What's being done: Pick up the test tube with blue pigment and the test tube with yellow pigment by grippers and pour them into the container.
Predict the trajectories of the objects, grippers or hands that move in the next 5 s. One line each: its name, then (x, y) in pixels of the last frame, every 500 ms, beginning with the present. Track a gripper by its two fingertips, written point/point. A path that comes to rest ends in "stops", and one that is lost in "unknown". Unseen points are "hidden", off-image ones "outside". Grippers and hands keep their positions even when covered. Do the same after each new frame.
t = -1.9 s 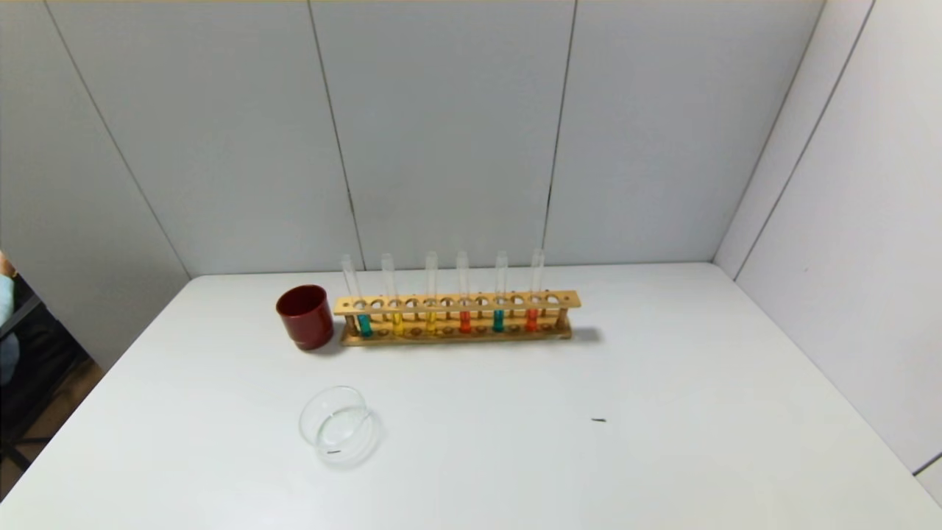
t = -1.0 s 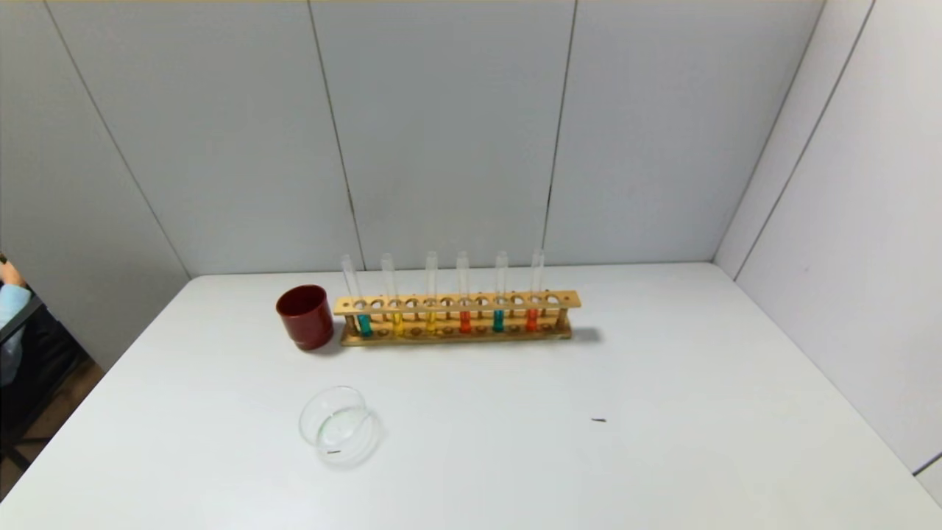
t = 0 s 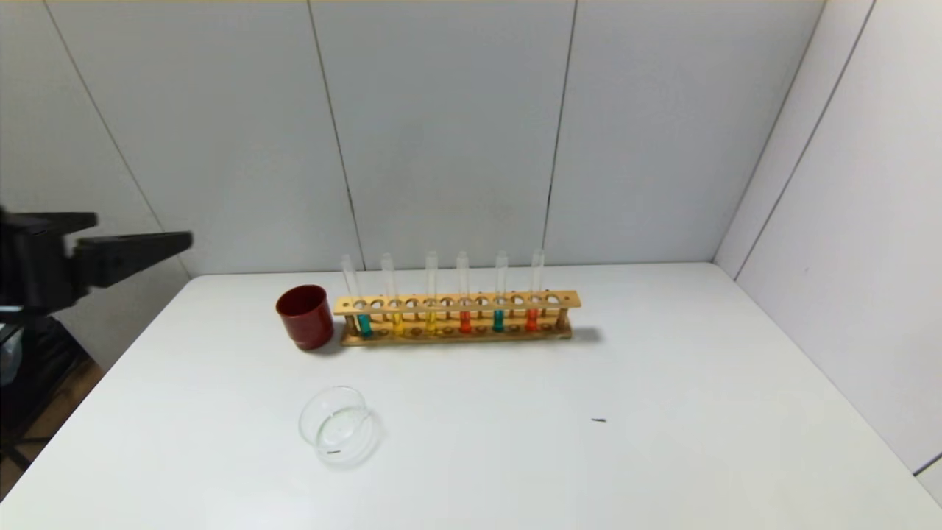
test tube with blue pigment: (356, 296) (356, 296) (356, 296) (356, 296) (356, 296) (356, 296) (355, 295) (344, 270) (311, 232) (274, 244) (263, 289)
robot's left gripper: (91, 214)/(181, 228) (245, 222)/(308, 229) (284, 259)/(347, 268) (301, 279)/(360, 286) (314, 282)/(370, 288) (325, 284)/(373, 289) (349, 284)/(359, 286) (346, 268)/(354, 269) (313, 208)/(323, 210) (275, 233)/(286, 238) (262, 284)/(270, 293)

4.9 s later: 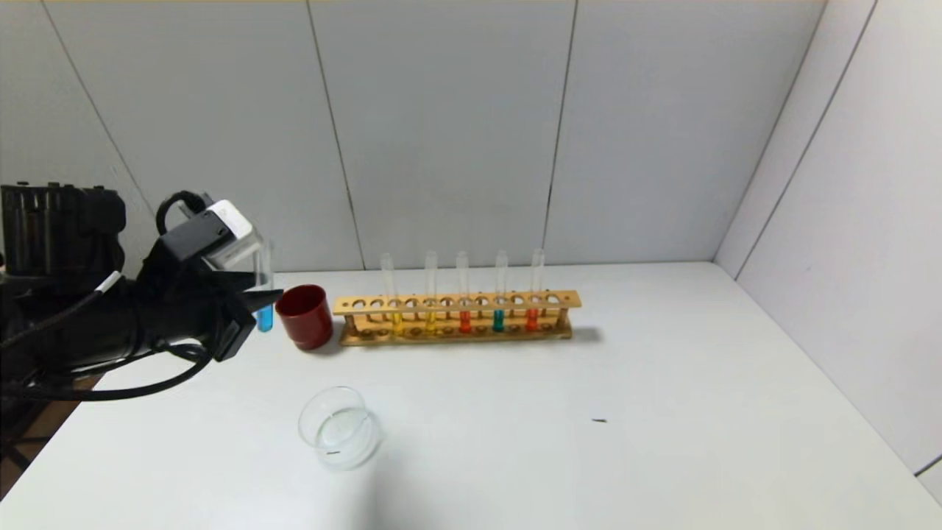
test tube with blue pigment: (263, 284) (257, 324) (261, 344) (266, 353) (272, 355) (282, 349) (290, 349) (293, 349) (296, 349) (299, 347) (302, 343)
robot's left gripper: (266, 274)/(275, 283) (258, 324)/(261, 336) (268, 337)/(268, 348) (266, 338)/(263, 349) (272, 343)/(269, 353) (280, 332)/(275, 341) (290, 334)/(285, 343) (292, 328)/(286, 337) (297, 328)/(290, 335) (299, 330)/(292, 337) (306, 323)/(299, 330)

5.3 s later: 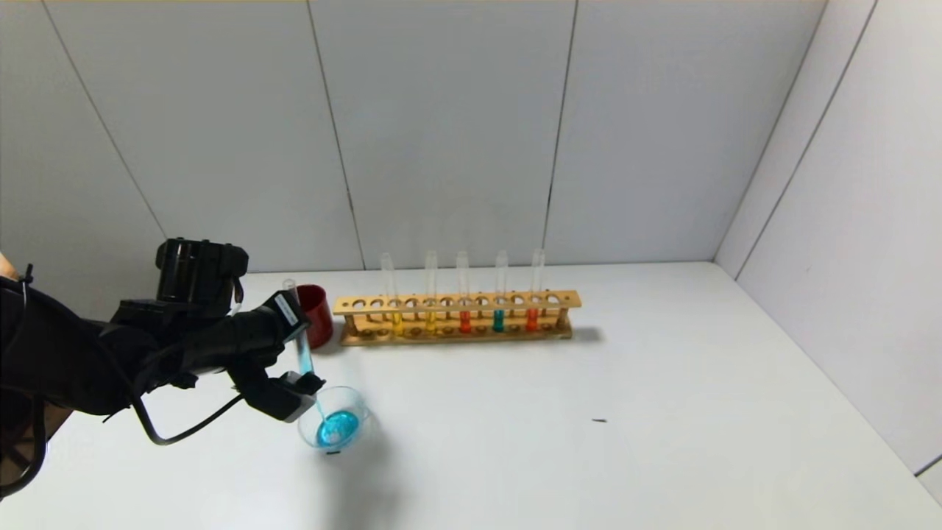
test tube with blue pigment: (302, 339) (296, 326) (295, 320) (291, 317) (285, 291) (252, 245) (241, 235) (253, 241) (282, 256) (287, 270) (293, 283)
robot's left gripper: (306, 321)/(298, 327) (302, 308)/(294, 314) (303, 307)/(295, 312) (299, 306)/(291, 312) (290, 280)/(286, 289) (243, 220)/(253, 228) (232, 215)/(242, 218) (254, 235)/(263, 238) (282, 247)/(290, 249) (294, 262)/(301, 264) (297, 274)/(306, 276)

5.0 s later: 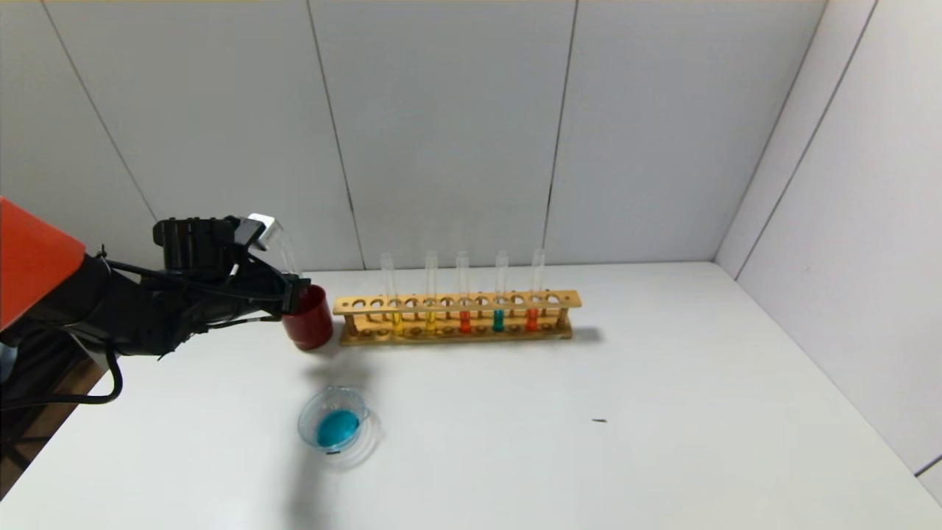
test tube with blue pigment: (293, 283) (310, 293) (315, 294) (315, 294) (315, 294) (315, 294) hidden hidden hidden hidden (315, 294)
test tube with yellow pigment: (393, 294) (393, 294) (393, 294) (393, 294) (393, 294) (393, 294) (393, 294) (393, 294) (393, 294) (392, 288) (387, 253)
robot's left gripper: (297, 274)/(306, 276) (286, 276)/(320, 285) (275, 266)/(326, 279) (274, 235)/(330, 253) (314, 274)/(369, 289) (346, 275)/(397, 286) (364, 279)/(412, 289) (378, 279)/(421, 288) (400, 286)/(410, 288) (398, 279)/(406, 281) (394, 251)/(402, 253)

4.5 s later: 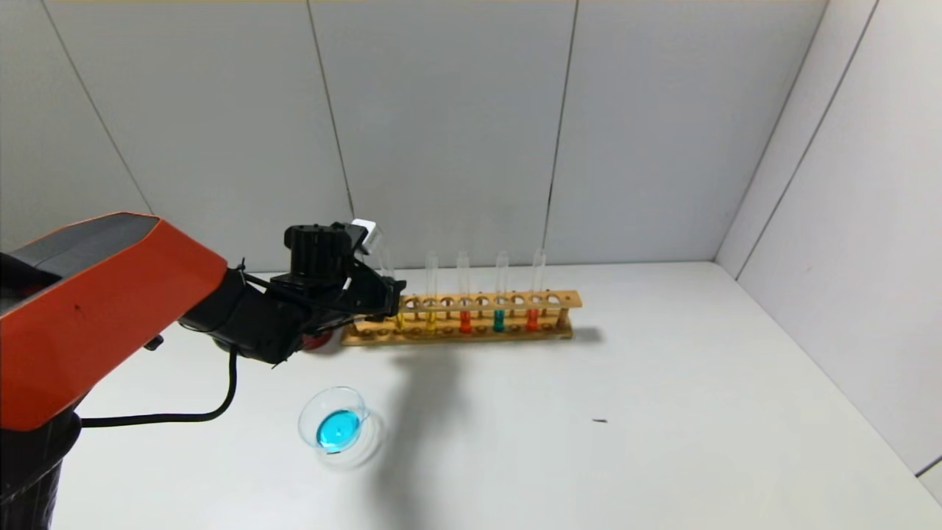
test tube with yellow pigment: (391, 287) (387, 250) (361, 233) (334, 245) (313, 283) (291, 322) (281, 343) (282, 349) (282, 353) stops
robot's left gripper: (398, 278)/(406, 280) (394, 247)/(402, 250) (378, 191)/(387, 194) (316, 265)/(324, 273) (290, 310)/(293, 322) (285, 336)/(285, 348) (279, 342)/(277, 353) (279, 331)/(276, 342) (279, 334)/(275, 344) (280, 338)/(274, 348) (283, 343)/(277, 352)

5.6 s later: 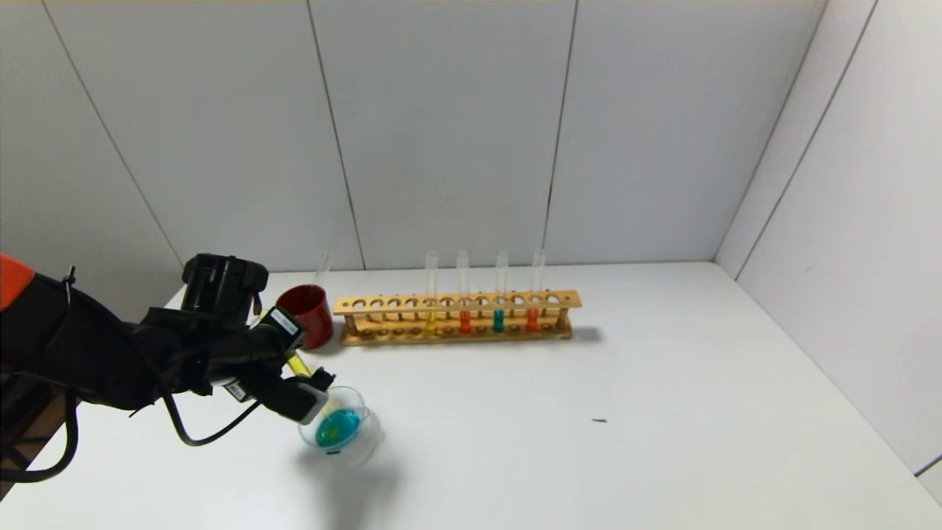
test tube with yellow pigment: (290, 355) (292, 358) (293, 359) (294, 358) (298, 353) (301, 348) (305, 343) (308, 339) stops
robot's left gripper: (297, 342)/(290, 350) (298, 344)/(291, 352) (300, 343)/(292, 351) (301, 341)/(294, 348) (308, 336)/(300, 343) (310, 332)/(302, 338) (319, 332)/(310, 337) (318, 328)/(309, 333) (319, 327)/(310, 332) (323, 326)/(314, 330) (317, 320)/(308, 325)

